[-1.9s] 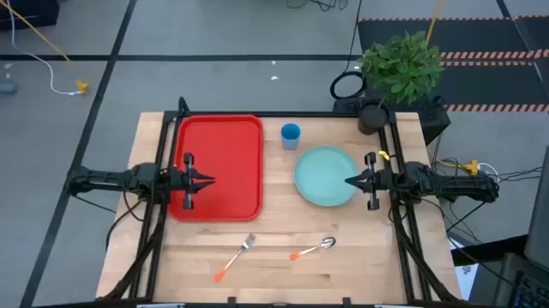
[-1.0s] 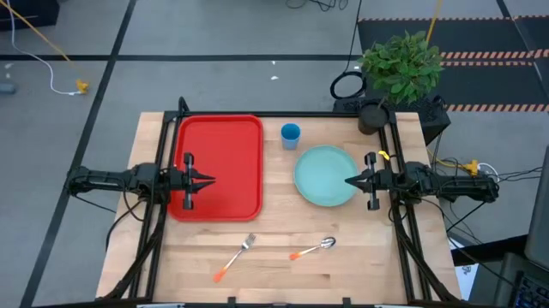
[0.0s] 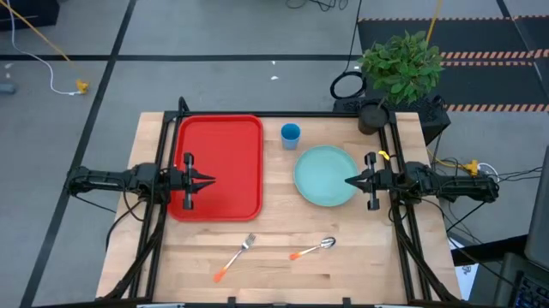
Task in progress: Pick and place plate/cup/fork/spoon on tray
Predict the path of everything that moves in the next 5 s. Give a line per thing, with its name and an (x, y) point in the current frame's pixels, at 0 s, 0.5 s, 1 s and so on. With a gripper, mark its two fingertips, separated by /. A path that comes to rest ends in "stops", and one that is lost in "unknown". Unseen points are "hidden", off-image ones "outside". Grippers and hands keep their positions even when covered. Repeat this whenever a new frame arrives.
robot's left gripper: (215, 180)/(215, 183) (215, 180)/(215, 182) (215, 180)/(215, 182) (215, 180)/(215, 182) (215, 179)/(215, 182) (215, 179)/(215, 182) (212, 174)/(212, 176) (213, 153)/(213, 156) (237, 157)/(237, 160) stops
robot's right gripper: (345, 182)/(345, 182) (345, 181)/(345, 181) (346, 180)/(346, 180) (368, 141)/(368, 141) (355, 103)/(355, 103) (324, 81)/(324, 81) (301, 102)/(301, 102) (293, 124)/(293, 122) (290, 141)/(290, 135) (293, 147)/(292, 141) (290, 141)/(290, 140)

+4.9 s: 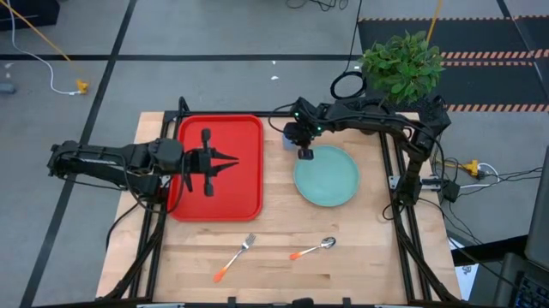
blue cup: (291, 137) (284, 126) (264, 106) (250, 104) (246, 110) (253, 120) (252, 121) (252, 121) (254, 121) (254, 123) (254, 126)
robot's right gripper: (291, 142)/(291, 142) (282, 135)/(282, 135) (266, 116)/(267, 115) (246, 109)/(246, 109) (249, 115)/(249, 115) (254, 126)/(254, 126) stops

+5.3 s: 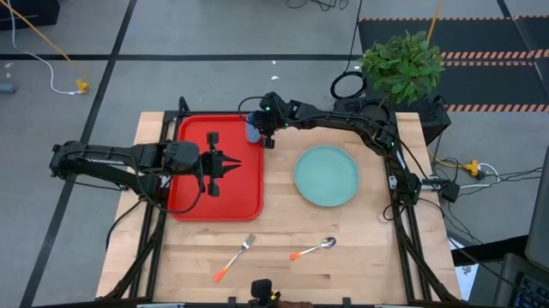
robot's left gripper: (241, 162)/(241, 165) (241, 162)/(241, 165) (241, 162)/(241, 165) (242, 162)/(242, 164) (242, 161)/(242, 164) (243, 160)/(243, 163) (243, 160)/(243, 163) (244, 164)/(244, 167) (258, 171)/(258, 174) (269, 176)/(268, 179) (271, 174)/(270, 177)
robot's right gripper: (255, 128)/(255, 125) (253, 130)/(254, 127) (250, 133)/(250, 127) (243, 149)/(244, 143) (252, 143)/(252, 143) (252, 137)/(252, 137) (252, 134)/(252, 134) (264, 156)/(264, 156) (310, 197)/(310, 191) (318, 207)/(318, 199) (316, 208)/(315, 203)

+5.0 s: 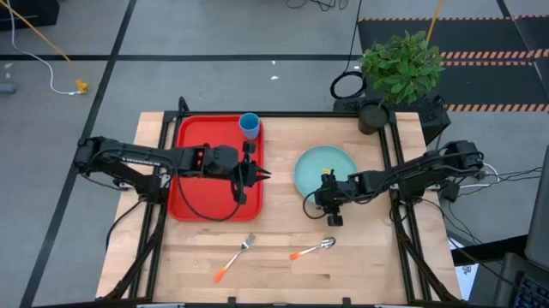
teal plate: (326, 175) (307, 176) (310, 175) (311, 175) (311, 175) (311, 175) (311, 175) (312, 174) (309, 172) (293, 169) (264, 170)
robot's left gripper: (271, 174)/(270, 177) (272, 172)/(271, 175) (276, 183)/(275, 189) (290, 192)/(285, 203) (294, 198)/(291, 203) (293, 197)/(292, 199) (296, 191)/(293, 198) (293, 190)/(291, 194) (290, 193)/(290, 194) (284, 192)/(284, 193) (262, 201)/(262, 202)
robot's right gripper: (316, 208)/(315, 203) (315, 206)/(315, 205) (316, 204)/(316, 204) (316, 203)/(316, 203) (317, 202)/(317, 202) (317, 202)/(317, 202) (316, 202)/(316, 202) (316, 202)/(316, 202) (316, 201)/(316, 201) (318, 194)/(318, 190) (329, 184)/(329, 180)

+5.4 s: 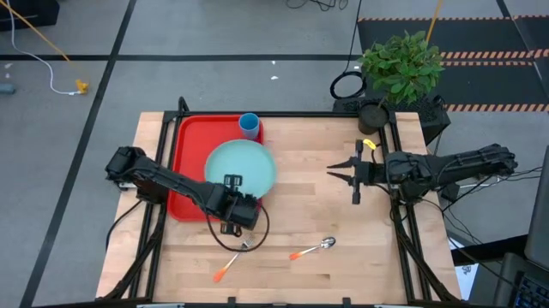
teal plate: (240, 170) (225, 164) (220, 161) stops
robot's left gripper: (240, 202)/(239, 202) (228, 197)/(228, 198) (223, 185)/(223, 185) (226, 185)/(226, 186) (229, 181)/(229, 185) (232, 185)/(234, 189) (232, 218)/(234, 222) (231, 255)/(234, 259) (242, 256)/(245, 260) (239, 249)/(246, 256) (236, 251)/(239, 255)
robot's right gripper: (328, 171)/(328, 167) (325, 168)/(325, 164) (323, 166)/(324, 162) (322, 167)/(323, 164) (323, 168)/(323, 164) (323, 169)/(323, 165) (323, 174)/(323, 170) (324, 177)/(324, 174) (327, 184)/(326, 181) (332, 200)/(330, 196) (335, 208)/(333, 205)

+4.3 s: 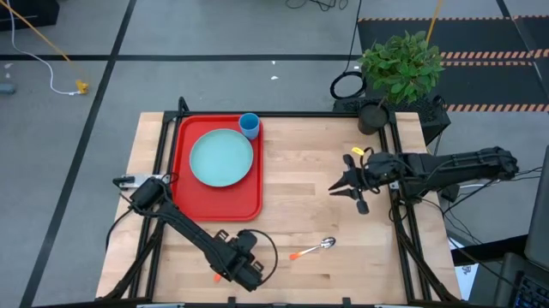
fork with orange handle: (235, 258) (235, 258) (232, 255) hidden hidden hidden hidden (211, 197) stops
robot's left gripper: (240, 249)/(246, 255) (236, 249)/(241, 255) (240, 251)/(240, 252) (242, 248)/(242, 249) (234, 225)/(234, 226) (243, 207)/(243, 208) (239, 202)/(239, 203) (235, 201)/(234, 201) (232, 194)/(232, 195) (233, 192)/(233, 195) (238, 194)/(238, 197)
robot's right gripper: (330, 194)/(329, 190) (334, 206)/(332, 203) stops

